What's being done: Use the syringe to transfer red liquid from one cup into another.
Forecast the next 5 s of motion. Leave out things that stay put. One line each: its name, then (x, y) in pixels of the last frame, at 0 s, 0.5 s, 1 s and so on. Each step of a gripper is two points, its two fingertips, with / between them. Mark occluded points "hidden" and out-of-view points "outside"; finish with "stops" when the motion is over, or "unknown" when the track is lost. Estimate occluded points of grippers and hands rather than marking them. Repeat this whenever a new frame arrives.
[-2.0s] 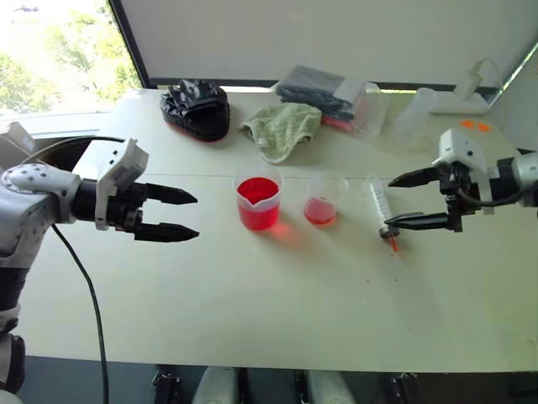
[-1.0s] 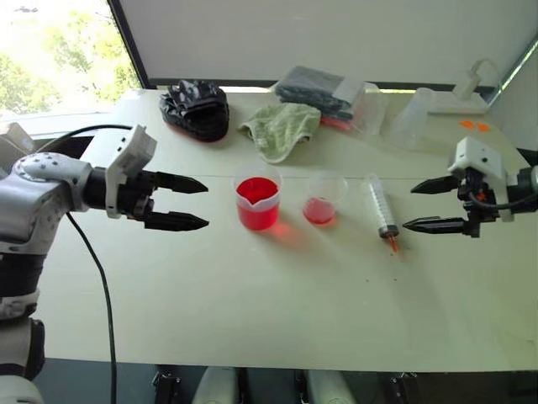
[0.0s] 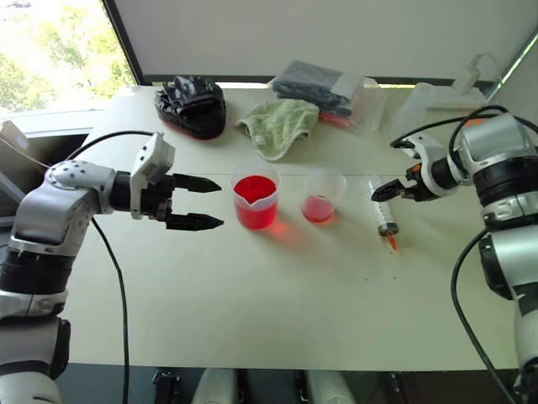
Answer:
clear syringe with orange tip: (382, 209) (382, 209) (382, 207) (380, 171) (369, 85) (277, 74) (240, 122) (240, 136) (239, 152) (238, 155) (237, 161)
left gripper: (222, 189)/(224, 222) (223, 191)/(227, 225) (221, 189)/(225, 224) (216, 171)/(222, 203) (209, 124)/(218, 151) (203, 76)/(214, 104) (214, 76)/(225, 104) (221, 88)/(232, 116) (227, 101)/(239, 130) (232, 110)/(241, 129) (240, 114)/(244, 122)
right gripper: (378, 193)/(371, 199) (376, 194)/(367, 202) (377, 196)/(367, 204) (374, 162)/(364, 169) (365, 78)/(353, 82) (288, 74)/(256, 80) (250, 117)/(224, 130) (249, 131)/(224, 141) (247, 146)/(224, 157) (248, 148)/(223, 158) (247, 156)/(222, 166)

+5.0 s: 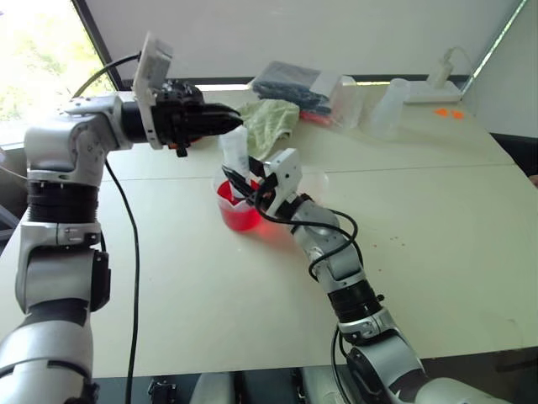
clear syringe with orange tip: (237, 161) (239, 159) (240, 157) (241, 152) (242, 151) (240, 151) (234, 151) (250, 128) (285, 83) (319, 79) (326, 117)
left gripper: (240, 114)/(244, 122) (242, 110)/(245, 116) (243, 105)/(246, 109) (244, 98)/(247, 103) (244, 93)/(247, 98) (243, 94)/(246, 99) (227, 85)/(241, 109) (204, 77)/(218, 98) (214, 80)/(227, 97) (250, 77)/(262, 96) (299, 62)/(310, 84)
right gripper: (247, 156)/(222, 166) (249, 154)/(224, 164) (250, 151)/(226, 161) (252, 153)/(228, 162) (253, 156)/(229, 164) (251, 157)/(227, 166) (246, 158)/(222, 169) (262, 134)/(235, 142) (296, 97)/(264, 103) (329, 92)/(296, 98) (338, 125)/(306, 130)

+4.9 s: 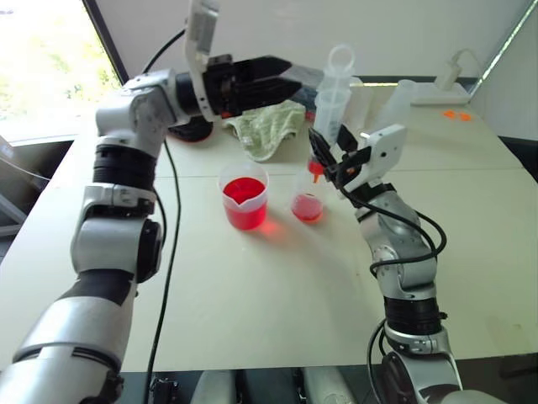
clear syringe with orange tip: (329, 115) (316, 124) (315, 130) (318, 136) (319, 139) (320, 142) (320, 145) (321, 146) (340, 131) (364, 112) (395, 99)
left gripper: (292, 64)/(303, 85) (328, 56)/(339, 78) (340, 73)/(345, 81) (341, 83)/(345, 88) (341, 90)/(345, 95) (341, 99)/(345, 104) (340, 106)/(343, 111) (340, 108)/(344, 113) (320, 111)/(325, 121) (294, 114)/(302, 131) (263, 125)/(272, 148)
right gripper: (340, 124)/(308, 128) (326, 132)/(297, 138) (325, 138)/(296, 144) (328, 140)/(299, 145) (330, 140)/(301, 145) (332, 140)/(302, 145) (331, 143)/(302, 149) (332, 144)/(303, 150) (351, 130)/(321, 136) (375, 112)/(342, 117) (407, 98)/(372, 103)

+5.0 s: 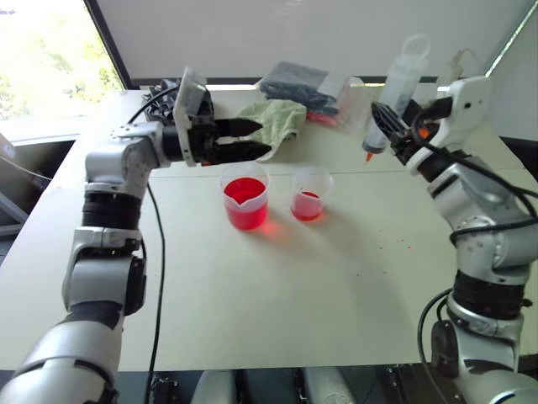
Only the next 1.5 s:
clear syringe with orange tip: (395, 99) (383, 140) (371, 180) (367, 205)
left gripper: (263, 125)/(272, 148) (249, 151)/(257, 178) (235, 177)/(241, 208) (226, 191)/(232, 225)
right gripper: (407, 98)/(372, 103) (390, 137)/(364, 142) (373, 176)/(357, 182) (364, 199)/(354, 205)

